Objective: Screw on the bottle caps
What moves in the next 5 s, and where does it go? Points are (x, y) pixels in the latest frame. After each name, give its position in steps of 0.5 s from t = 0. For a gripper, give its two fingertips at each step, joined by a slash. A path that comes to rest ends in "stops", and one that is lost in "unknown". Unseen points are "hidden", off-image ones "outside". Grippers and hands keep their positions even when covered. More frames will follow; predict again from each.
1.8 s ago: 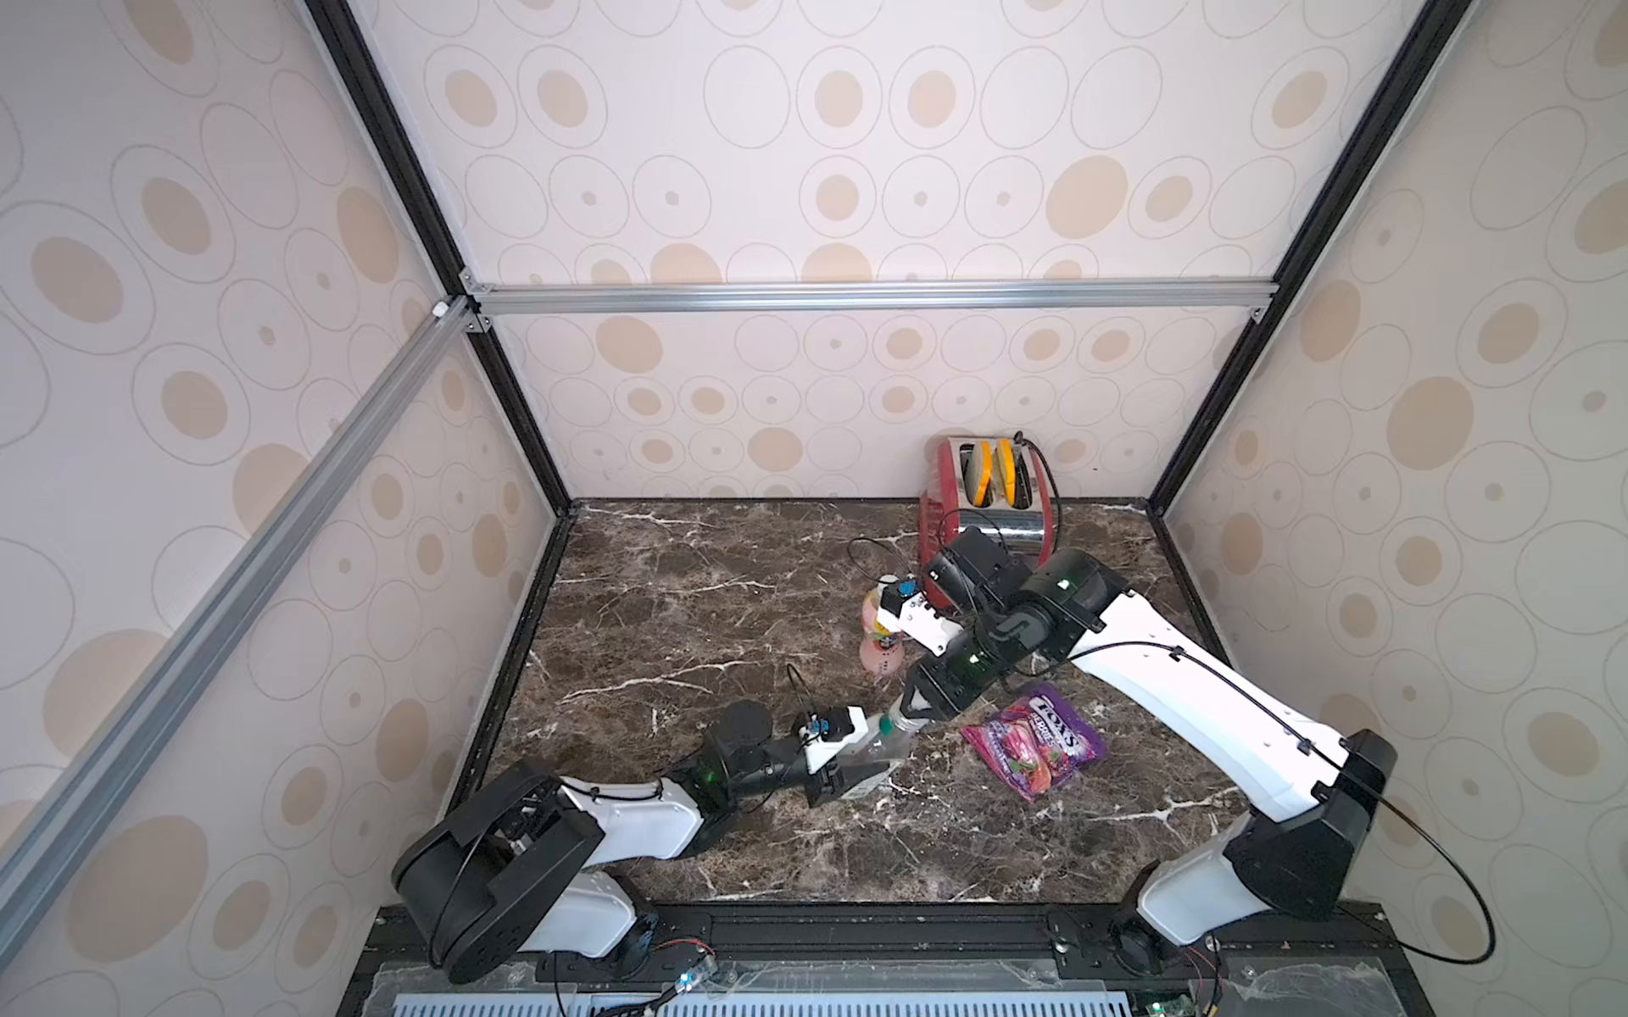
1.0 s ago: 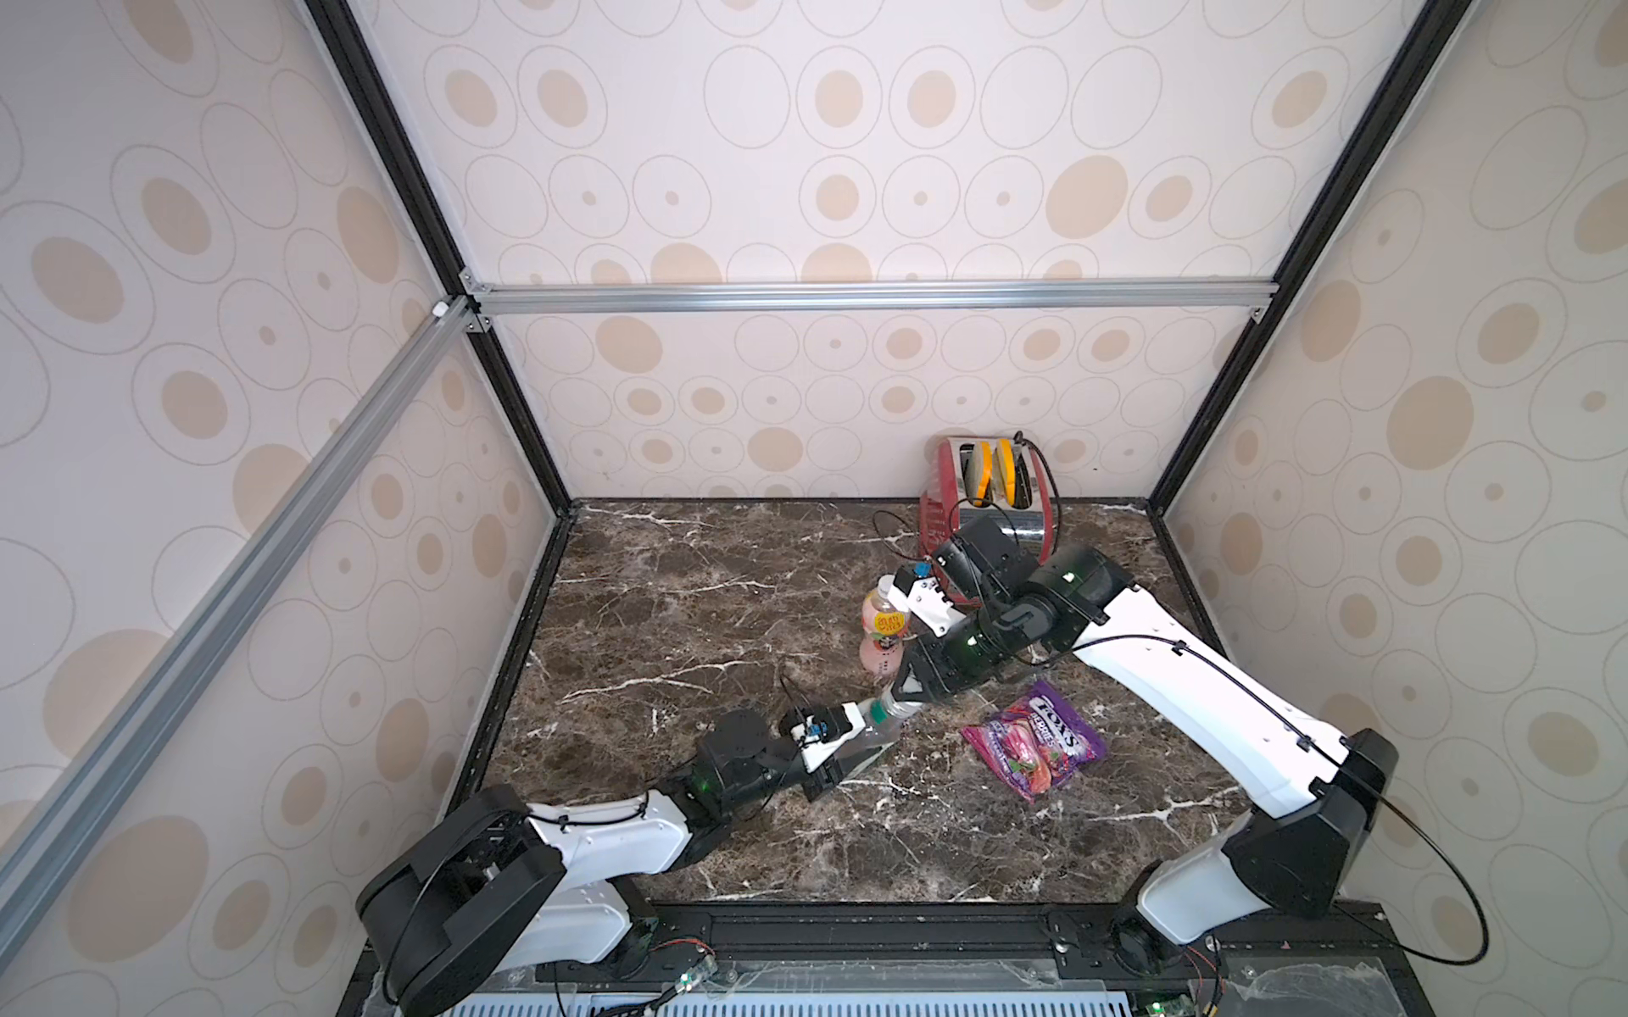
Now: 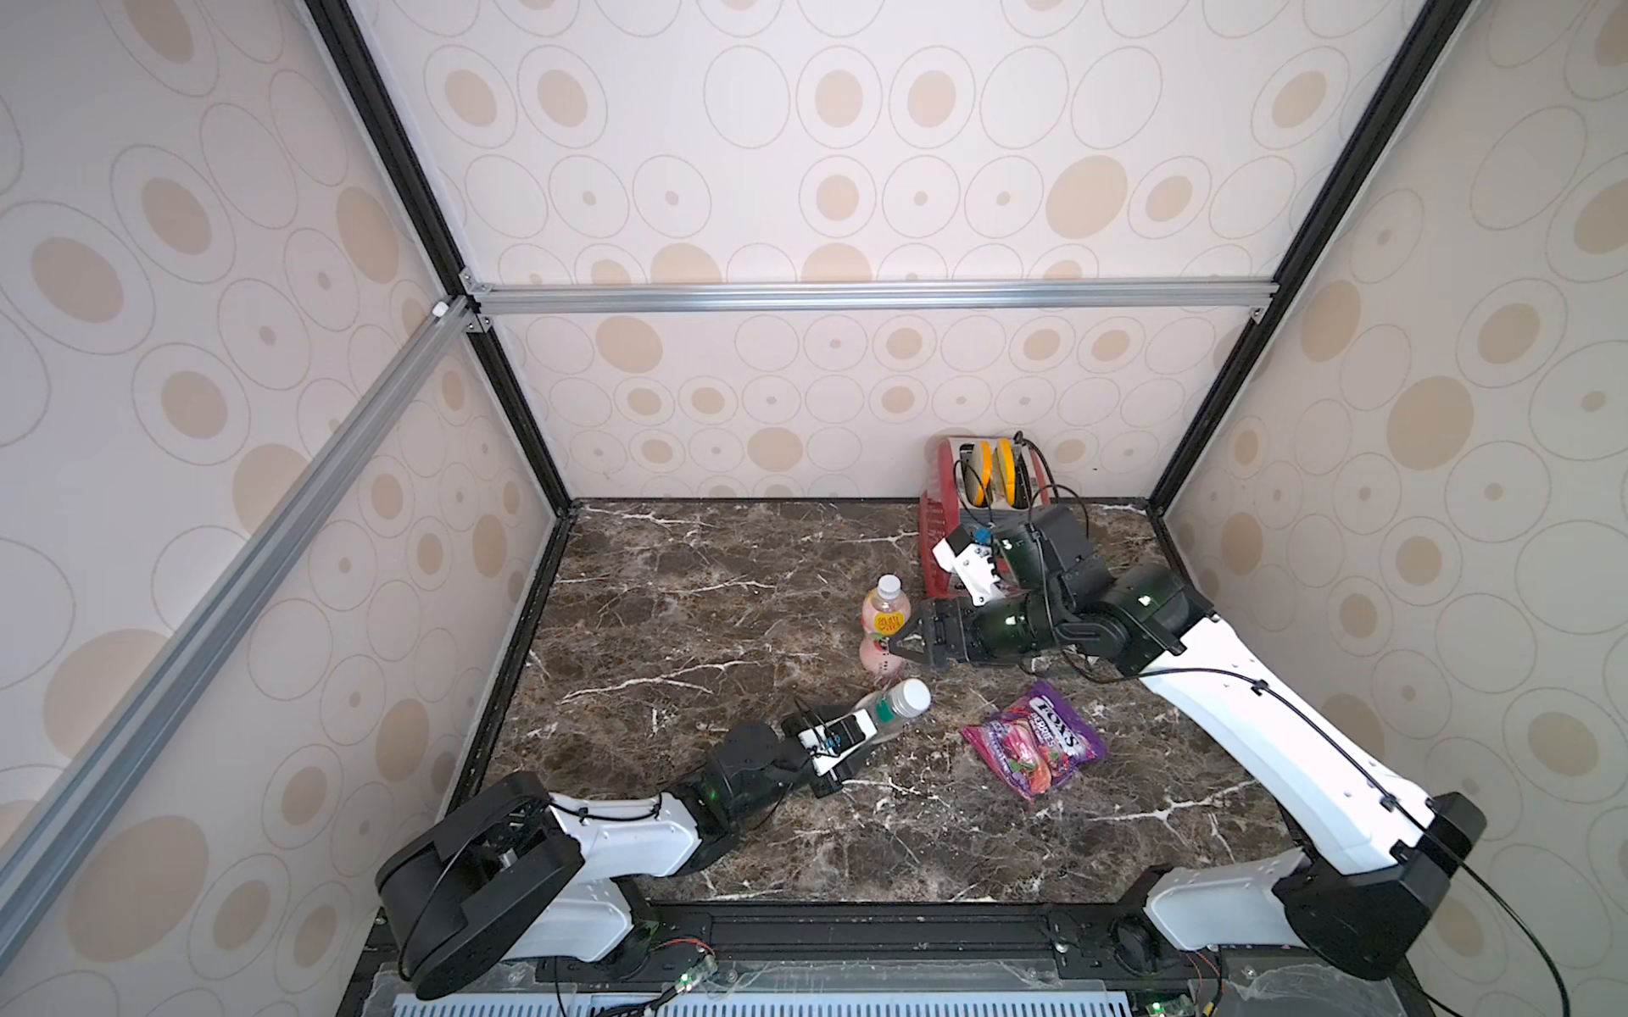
robot's right gripper: (892, 646)/(939, 650) (964, 711)/(978, 625) (952, 715)/(928, 660) (940, 723)/(913, 676) (934, 721)/(910, 683) (930, 721)/(912, 690) (910, 709)/(906, 679) (886, 714)/(907, 715) (885, 671)/(927, 693) (922, 716)/(932, 655) (936, 740)/(911, 697)

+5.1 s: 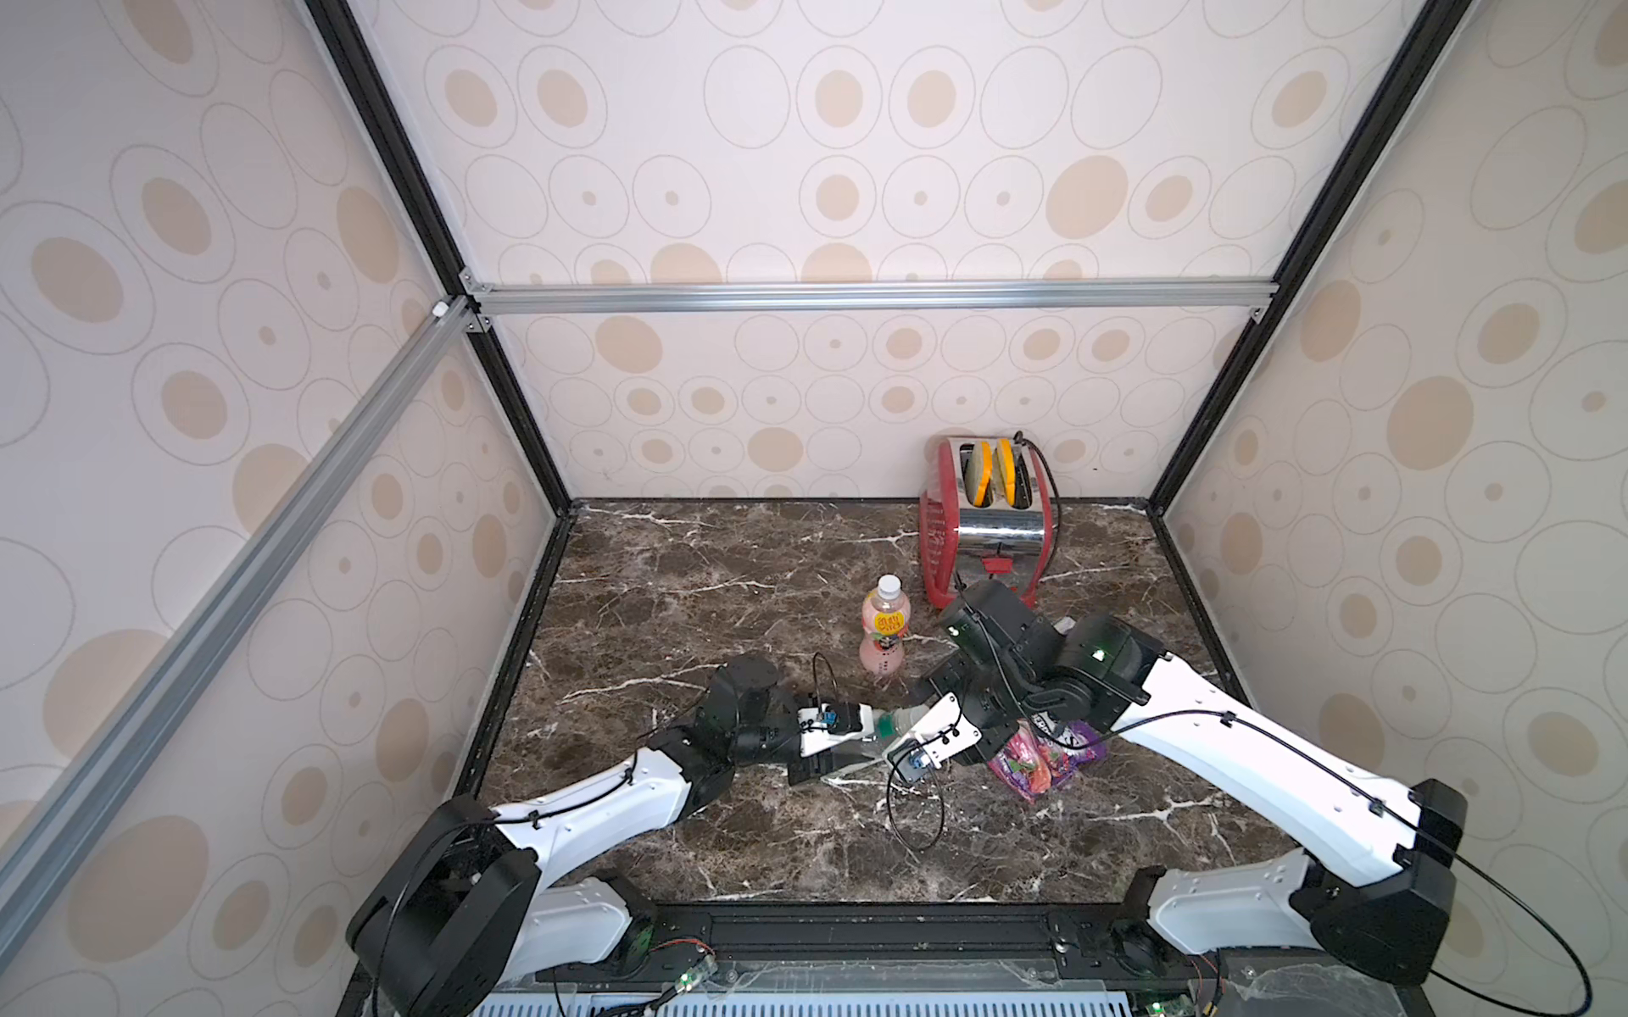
clear bottle with white cap: (865, 737) (865, 737) (853, 727) (850, 730) (852, 707) (862, 709) (874, 713) (885, 708) (895, 699) stops
robot's left gripper: (866, 720)/(870, 754) (867, 721)/(871, 754) (839, 716)/(849, 748) (833, 715)/(842, 745) (840, 690)/(854, 719) (862, 689)/(878, 718) (860, 685)/(886, 731) (787, 661)/(841, 709) (759, 662)/(818, 700) (756, 664)/(815, 700) (617, 626)/(687, 619)
robot's right gripper: (934, 743)/(908, 703) (927, 734)/(907, 706) (890, 725)/(897, 697) (881, 704)/(898, 718) (913, 652)/(941, 645) (882, 700)/(905, 660) (873, 683)/(886, 662) (881, 679)/(897, 658) (880, 671)/(903, 648) (877, 675)/(916, 634) (1084, 614)/(1161, 612)

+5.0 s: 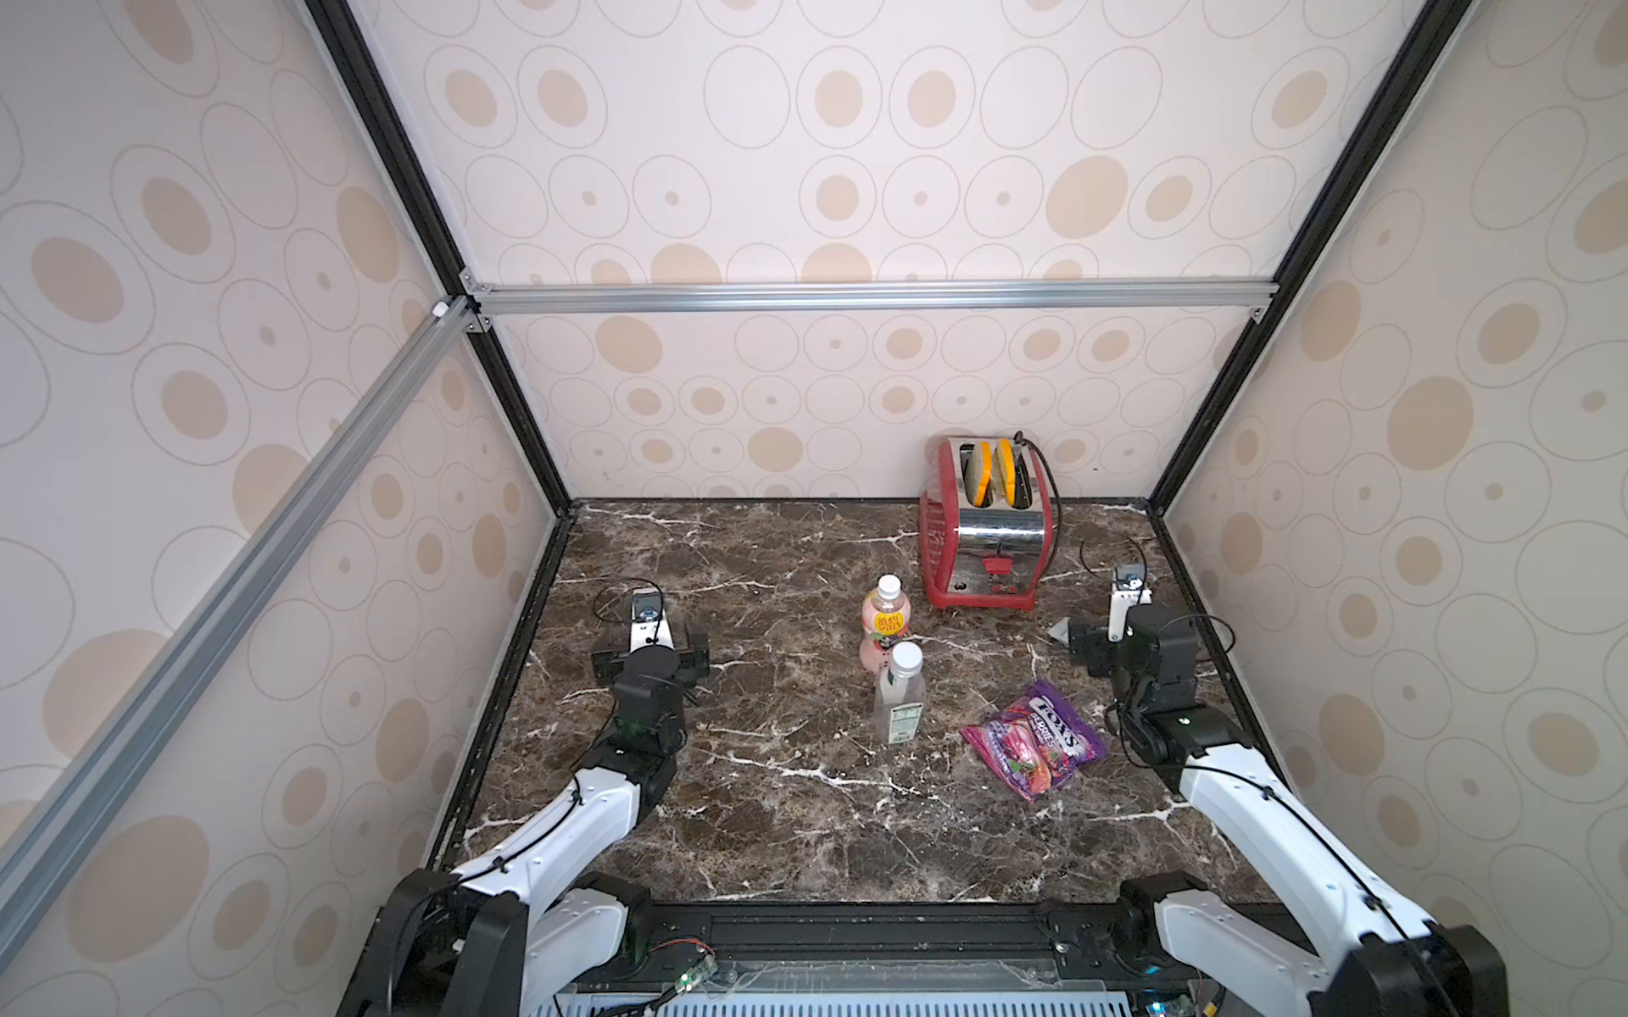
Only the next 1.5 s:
robot's right gripper: (1084, 613)/(1161, 611) (1081, 661)/(1149, 663) (1069, 635)/(1133, 630) (1066, 638)/(1129, 633)

